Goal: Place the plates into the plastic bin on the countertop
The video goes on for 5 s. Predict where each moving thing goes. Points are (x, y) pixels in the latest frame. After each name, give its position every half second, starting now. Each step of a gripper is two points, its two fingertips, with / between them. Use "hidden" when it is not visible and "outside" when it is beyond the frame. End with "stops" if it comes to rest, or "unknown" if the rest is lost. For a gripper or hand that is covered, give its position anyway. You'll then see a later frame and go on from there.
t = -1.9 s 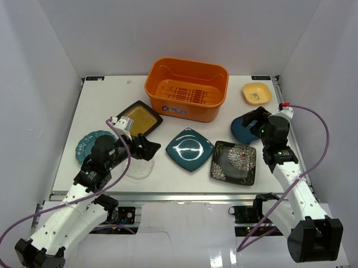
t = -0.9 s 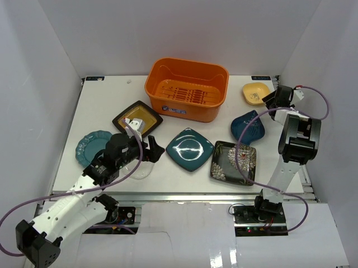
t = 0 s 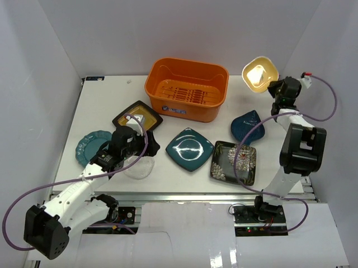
small yellow square plate: (260, 74) (203, 42) (182, 79) (184, 94) stops
clear glass plate: (138, 164) (138, 164) (138, 164) (138, 164) (138, 164) (138, 165) (140, 167) (154, 160) (182, 87) (186, 85) (183, 93)
robot's left gripper: (145, 144)/(159, 146) (146, 142)/(158, 144) (147, 143)/(158, 145) (148, 147)/(159, 148) (137, 136)/(150, 136) (119, 130)/(136, 128) (120, 131)/(138, 130) (118, 131)/(136, 129) (139, 138)/(154, 135) (155, 161)/(168, 156) (162, 159)/(174, 155)
robot's right gripper: (272, 82)/(272, 82) (219, 40)/(219, 40) (195, 75)/(195, 75) (194, 85)/(200, 85) (184, 85)/(189, 84) (159, 156)/(169, 154) (150, 162)/(155, 162) (167, 156)/(167, 156) (206, 68)/(206, 68) (199, 81)/(200, 81) (190, 87)/(202, 87)

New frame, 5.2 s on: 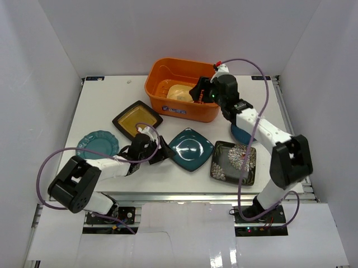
dark teal square plate: (190, 149) (191, 149) (193, 148) (181, 153) (183, 155) (186, 152) (182, 118) (187, 68) (187, 89) stops
robot's left gripper: (164, 157)/(175, 153) (169, 151)/(176, 149) (174, 146)/(174, 146) (162, 151)/(162, 151) (163, 150)/(163, 150) (164, 148)/(166, 148) (145, 135)/(159, 137) (151, 151)/(164, 151) (159, 155)/(171, 153) (171, 154)/(184, 153) (191, 158)/(204, 159)
robot's right gripper: (189, 92)/(201, 92) (183, 130)/(193, 129) (186, 136)/(195, 134) (187, 144)/(199, 141) (194, 146)/(203, 143) (195, 146)/(195, 146) (196, 105)/(196, 105) (199, 68)/(200, 69) (194, 85)/(202, 89) (190, 76)/(206, 75) (207, 86)/(209, 86)

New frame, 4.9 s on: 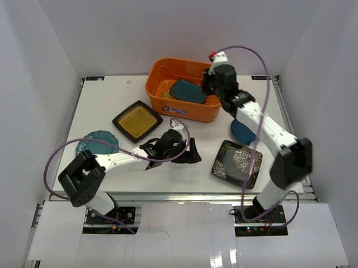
black floral square plate: (237, 165) (237, 165) (236, 165) (201, 159) (194, 152) (189, 126) (190, 71) (187, 84) (188, 88) stops
robot's left gripper: (187, 158)/(200, 159) (206, 160)/(215, 161) (220, 159)/(220, 159) (188, 162)/(188, 162) (174, 150)/(174, 150) (161, 141)/(175, 142) (140, 140)/(157, 142) (141, 141)/(158, 144) (149, 143)/(164, 146) (169, 153)/(182, 153) (174, 146)/(189, 151)
robot's right gripper: (201, 83)/(204, 82) (222, 127)/(224, 127) (225, 135)/(227, 136) (218, 141)/(232, 141) (205, 152)/(218, 152) (204, 141)/(205, 141) (206, 70)/(206, 70) (199, 85)/(199, 85) (195, 86)/(205, 90) (197, 72)/(213, 73) (267, 125)/(276, 134)

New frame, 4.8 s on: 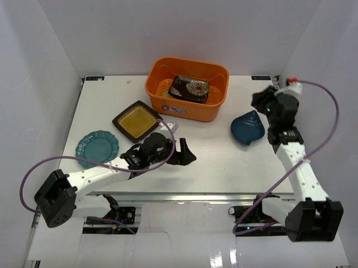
dark blue shell-shaped plate: (248, 128) (248, 128) (251, 122) (233, 94) (194, 66) (187, 87) (190, 89) (195, 91) stops
robot's left gripper: (181, 154)/(195, 157) (158, 139)/(174, 145) (147, 141)/(164, 148) (143, 140)/(161, 147) (141, 140)/(159, 145) (137, 141)/(155, 142) (137, 145)/(152, 140) (128, 144)/(140, 134) (113, 120)/(129, 115) (120, 123)/(137, 123) (119, 124)/(137, 125)
robot's right gripper: (253, 94)/(261, 98) (264, 134)/(272, 143) (260, 135)/(260, 135) (260, 93)/(260, 93) (208, 57)/(208, 58) (198, 83)/(198, 83) (191, 85)/(204, 89) (180, 90)/(194, 89) (136, 150)/(147, 150) (110, 146)/(120, 149) (112, 150)/(112, 150)

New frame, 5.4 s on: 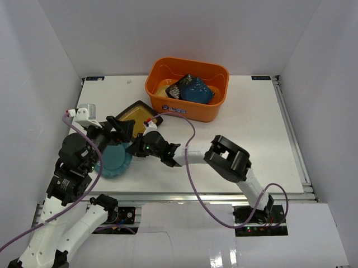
round teal scalloped plate: (111, 159) (178, 80) (188, 81) (188, 89) (193, 90) (200, 91) stops
amber square plate with dark rim: (138, 121) (138, 121) (138, 121) (138, 121) (138, 121) (137, 123) (134, 131) (150, 126) (165, 135) (177, 99) (187, 70)
robot's left gripper: (115, 120)/(133, 119) (117, 119)/(134, 113) (125, 136)/(137, 125) (122, 145)/(133, 133) (124, 136)/(129, 127) (126, 129)/(126, 129) (120, 139)/(120, 139) (132, 129)/(132, 129) (145, 134)/(145, 134) (140, 122)/(151, 125) (138, 135)/(153, 136)
robot's right gripper: (127, 149)/(127, 149) (191, 78)/(192, 78) (203, 83)/(203, 84) (198, 80)/(207, 87) (201, 79)/(211, 84) (199, 98)/(208, 101) (186, 121)/(195, 120) (181, 134)/(189, 131) (181, 129)/(182, 129) (192, 88)/(193, 88) (202, 69)/(202, 69)

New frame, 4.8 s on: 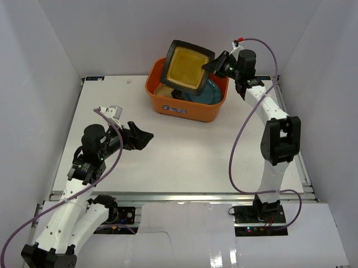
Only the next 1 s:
amber square plate with dark rim: (187, 67) (186, 75) (184, 83)
robot's right gripper: (203, 66)/(203, 67) (203, 79)/(203, 79) (200, 78)/(212, 83)

